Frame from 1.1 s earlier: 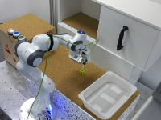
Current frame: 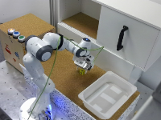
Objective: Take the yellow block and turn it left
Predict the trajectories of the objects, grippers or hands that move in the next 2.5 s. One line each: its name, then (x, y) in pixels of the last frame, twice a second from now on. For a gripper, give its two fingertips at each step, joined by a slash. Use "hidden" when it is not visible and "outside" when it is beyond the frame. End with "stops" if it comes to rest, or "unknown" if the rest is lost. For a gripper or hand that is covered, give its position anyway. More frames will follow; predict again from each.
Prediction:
yellow block: (82, 72) (82, 72) (81, 70) (78, 66) (77, 62) (77, 62)
gripper: (87, 70)/(79, 66) (86, 70)/(80, 67) (84, 68)/(81, 67) (80, 63)/(77, 63) (79, 59)/(76, 60) (78, 59)/(75, 60)

